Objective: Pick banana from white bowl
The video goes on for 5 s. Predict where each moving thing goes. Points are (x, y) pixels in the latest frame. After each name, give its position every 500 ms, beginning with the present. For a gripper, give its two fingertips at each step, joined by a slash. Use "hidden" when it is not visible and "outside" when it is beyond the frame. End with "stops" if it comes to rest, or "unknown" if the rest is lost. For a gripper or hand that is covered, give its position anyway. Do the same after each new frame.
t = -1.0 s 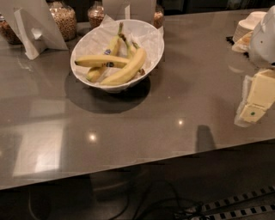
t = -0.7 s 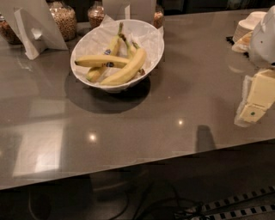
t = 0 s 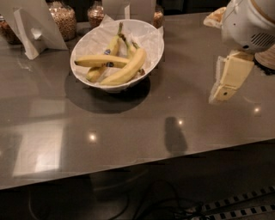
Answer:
robot gripper: (213, 102)/(205, 23) (185, 80)/(170, 4) (170, 66)/(153, 0) (158, 58)/(138, 0) (144, 54)/(118, 0) (128, 54)/(102, 21) (129, 62)/(108, 39) (132, 72)/(111, 50) (133, 78)/(113, 58) (134, 80)/(115, 64) (132, 80)/(116, 66)

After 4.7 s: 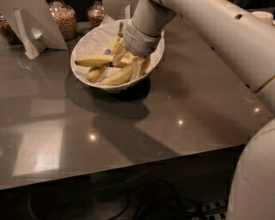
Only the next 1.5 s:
yellow banana: (128, 70) (127, 70) (126, 66) (123, 61)
robot gripper: (133, 80)/(114, 64) (131, 80)/(118, 68) (131, 76)/(118, 65) (131, 71)/(117, 58)

